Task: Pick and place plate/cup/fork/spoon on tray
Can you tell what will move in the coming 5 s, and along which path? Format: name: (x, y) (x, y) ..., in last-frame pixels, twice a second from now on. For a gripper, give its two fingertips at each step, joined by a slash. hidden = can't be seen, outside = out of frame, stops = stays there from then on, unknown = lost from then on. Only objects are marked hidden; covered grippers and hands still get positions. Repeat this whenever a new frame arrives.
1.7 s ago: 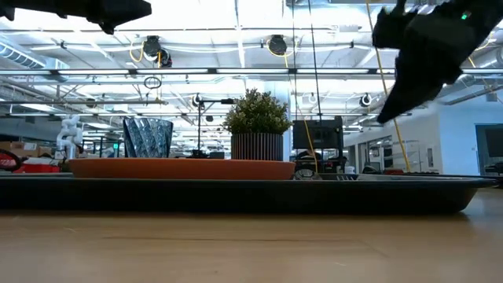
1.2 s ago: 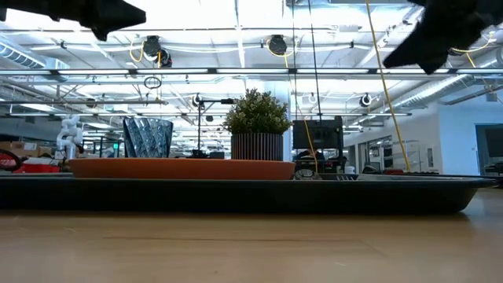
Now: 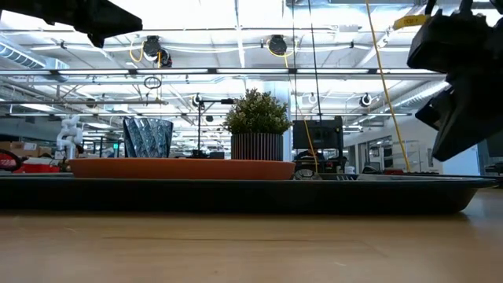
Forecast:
robot's left gripper: (144, 28)/(143, 24) (144, 28)/(143, 24) (144, 28)/(143, 24) (144, 28)/(143, 24) (144, 29)/(143, 25) (144, 28)/(143, 24) (144, 28)/(143, 25) (144, 29)/(143, 25) (141, 21)/(139, 17) (122, 14)/(118, 8) (121, 39)/(116, 33)
robot's right gripper: (434, 139)/(434, 139) (435, 147)/(435, 147) (433, 151)/(433, 151) (440, 142)/(440, 142) (468, 145)/(468, 145) (471, 163)/(471, 163) (466, 146)/(466, 146) (455, 127)/(455, 127) (407, 49)/(407, 49) (423, 74)/(423, 74) (417, 73)/(417, 73)

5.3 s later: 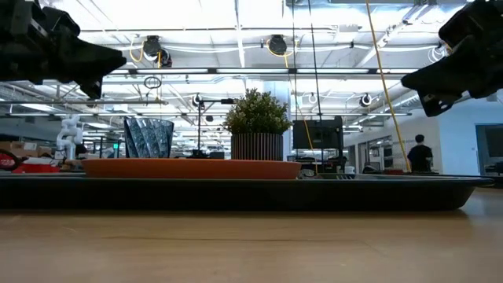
robot's left gripper: (125, 60)/(121, 55) (126, 62)/(122, 57) (128, 67)/(124, 62) (129, 69)/(126, 64) (129, 71)/(126, 66) (128, 70)/(125, 66) (127, 69)/(123, 64) (122, 61)/(117, 55) (117, 56)/(115, 54) stops
robot's right gripper: (406, 84)/(406, 84) (392, 96)/(392, 96) (392, 84)/(392, 84) (382, 96)/(382, 96) (391, 95)/(391, 95) (398, 91)/(398, 91) (398, 84)/(398, 84) (398, 79)/(398, 79) stops

